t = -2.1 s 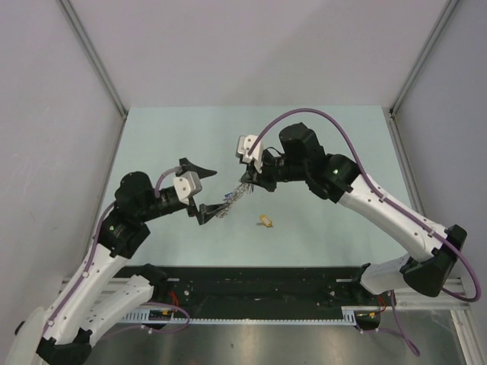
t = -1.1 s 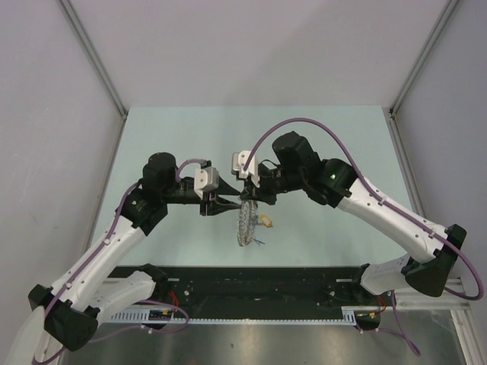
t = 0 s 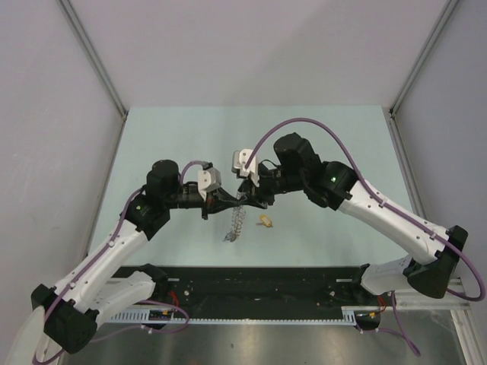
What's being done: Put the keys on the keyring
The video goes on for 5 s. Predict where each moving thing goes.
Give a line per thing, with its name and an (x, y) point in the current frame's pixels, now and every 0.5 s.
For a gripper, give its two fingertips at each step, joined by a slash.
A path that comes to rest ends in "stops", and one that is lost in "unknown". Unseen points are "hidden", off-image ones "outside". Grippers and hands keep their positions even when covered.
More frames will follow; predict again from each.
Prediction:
large metal keyring with clips: (238, 217) (242, 219) (245, 220) (243, 220) (245, 221) (243, 219) (242, 216) (228, 206) (227, 207) (232, 218) (236, 224)
robot's left gripper: (240, 203)/(240, 203) (239, 202)/(239, 202) (240, 203)/(240, 203) (240, 204)/(240, 204) (240, 203)/(240, 203) (239, 202)/(239, 202) (234, 195)/(234, 195) (220, 184)/(220, 184) (221, 189)/(221, 189) (230, 199)/(230, 199) (237, 209)/(237, 209)
robot's right gripper: (238, 201)/(239, 190) (252, 196)/(257, 182) (246, 198)/(251, 184) (240, 189)/(245, 176) (247, 183)/(254, 171) (241, 197)/(247, 184) (263, 199)/(270, 189) (268, 207)/(276, 199) (264, 213)/(269, 206) (254, 197)/(256, 187) (245, 208)/(245, 202)

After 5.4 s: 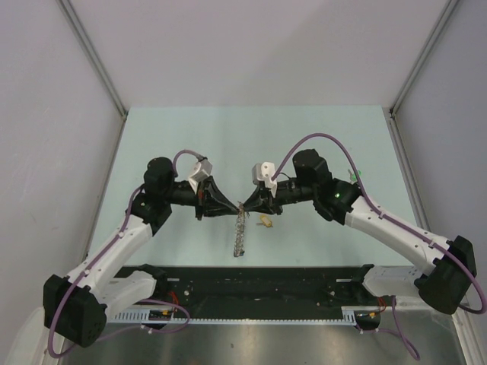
large metal keyring with clips: (240, 230) (237, 234) (234, 223) (233, 224) (236, 215) (221, 206) (216, 202) (218, 198) (217, 201) (215, 202) (219, 204)
robot's left gripper: (239, 212)/(239, 212) (238, 213)/(238, 213) (234, 208)/(234, 208) (234, 204)/(234, 204) (232, 199)/(232, 199) (214, 183)/(214, 183) (209, 183)/(209, 183) (209, 182)/(209, 182) (210, 182)/(210, 182) (210, 182)/(210, 182) (216, 185)/(216, 185)
robot's right gripper: (243, 209)/(243, 206) (245, 207)/(245, 207) (251, 196)/(251, 196) (246, 201)/(248, 193) (246, 200)/(250, 192) (272, 219)/(278, 214) (276, 229)/(281, 224) (271, 230)/(275, 226) (270, 227)/(272, 225) (270, 225)/(270, 225) (269, 212)/(269, 212)

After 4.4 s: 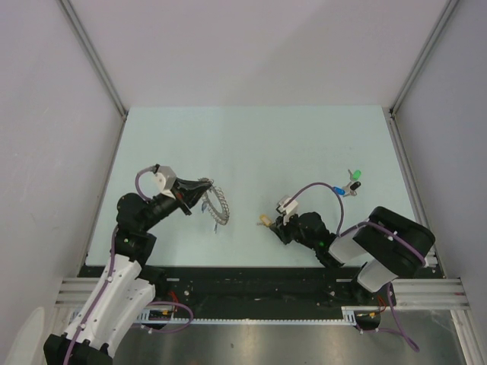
large metal keyring with clips: (215, 202) (218, 203) (225, 209) (230, 216) (230, 220) stops
key with yellow tag: (265, 221) (269, 221) (261, 205) (248, 204) (238, 211) stops
robot's left gripper: (210, 182)/(210, 182) (213, 184)/(213, 184) (222, 189)/(222, 189) (226, 197)/(226, 197) (227, 202)/(227, 202) stops
robot's right gripper: (270, 226)/(271, 225) (270, 220)/(270, 220) (265, 195)/(265, 195) (249, 195)/(249, 195) (240, 206)/(240, 206) (237, 204)/(237, 204) stops

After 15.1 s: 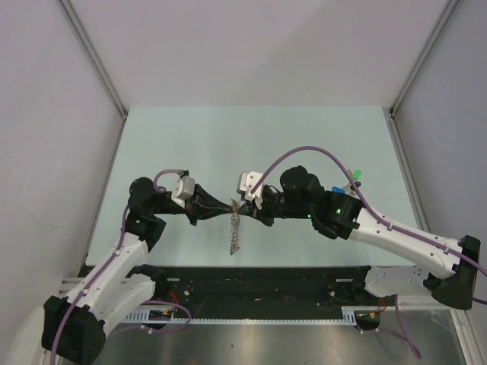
large metal keyring with clips: (235, 227) (237, 226) (236, 220) (230, 217) (232, 226) (236, 235) (238, 239) (241, 243) (240, 242) (238, 240) (237, 237)
robot's left gripper: (233, 210)/(233, 210) (234, 209)/(234, 209) (232, 201)/(232, 201) (227, 196)/(227, 196) (221, 193)/(223, 197) (231, 189)/(232, 205) (240, 209)/(239, 217) (241, 213)/(239, 220) (237, 211)/(236, 221) (243, 219)/(241, 225) (242, 224)/(242, 224)
robot's right gripper: (238, 211)/(238, 211) (238, 210)/(238, 210) (237, 205)/(237, 205) (232, 203)/(232, 203) (236, 214)/(236, 214) (242, 217)/(242, 217) (243, 220)/(243, 220) stops

